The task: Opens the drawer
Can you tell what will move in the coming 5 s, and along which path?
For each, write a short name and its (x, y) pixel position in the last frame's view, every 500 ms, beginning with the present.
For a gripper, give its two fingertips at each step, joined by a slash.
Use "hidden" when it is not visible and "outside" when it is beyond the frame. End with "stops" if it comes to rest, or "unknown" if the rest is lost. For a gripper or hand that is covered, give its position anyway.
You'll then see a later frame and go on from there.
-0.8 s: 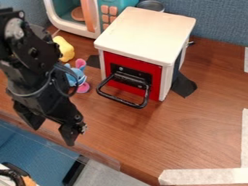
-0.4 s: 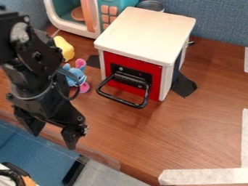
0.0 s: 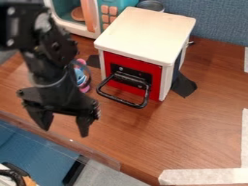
red-front drawer with black handle: (141, 59) (141, 59) (141, 59) (141, 59) (141, 59) (140, 60) (137, 64) (132, 72) (127, 81) (122, 88) (118, 92)
black robot gripper: (46, 130)/(84, 136) (70, 118)/(105, 113) (88, 110)/(120, 97) (100, 109)/(127, 93) (108, 113)/(131, 97) (111, 115)/(125, 104) (110, 121)/(119, 113) (102, 133)/(111, 124) (95, 145)/(104, 135) (87, 154)/(97, 143) (82, 159)/(92, 148)

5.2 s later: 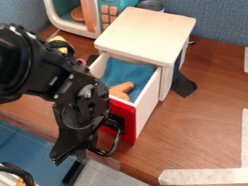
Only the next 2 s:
black robot gripper: (81, 160)/(91, 150) (73, 165)/(96, 146) (60, 169)/(94, 146) (42, 158)/(84, 143) (34, 148)/(80, 141)

